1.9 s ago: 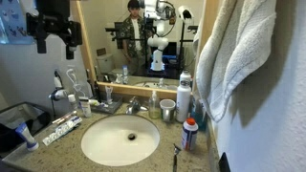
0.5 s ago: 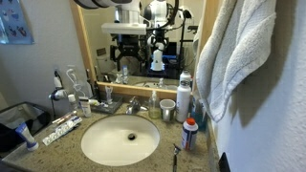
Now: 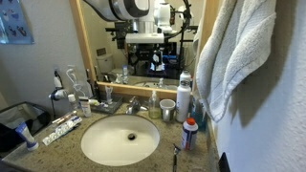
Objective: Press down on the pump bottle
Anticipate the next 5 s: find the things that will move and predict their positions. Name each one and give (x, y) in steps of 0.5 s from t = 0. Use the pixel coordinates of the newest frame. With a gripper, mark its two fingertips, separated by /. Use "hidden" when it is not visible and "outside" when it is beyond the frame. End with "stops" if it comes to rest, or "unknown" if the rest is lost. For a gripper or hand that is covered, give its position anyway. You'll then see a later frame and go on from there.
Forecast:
gripper: (154, 74)/(137, 74) (153, 79)/(145, 79) (152, 81)/(152, 81) (155, 85)/(155, 85) (155, 88)/(155, 88) (154, 89)/(154, 89) (154, 90)/(154, 90) stops

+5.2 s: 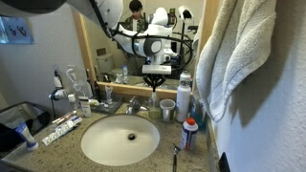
gripper: (154, 92)/(154, 92) (154, 92)/(154, 92) (153, 92)/(153, 92) (153, 92)/(152, 92) (153, 92)/(152, 92) (152, 91)/(152, 91) (153, 90)/(152, 90) (152, 81)/(152, 81) (143, 67)/(143, 67) (126, 60)/(126, 60) (108, 57)/(108, 57)

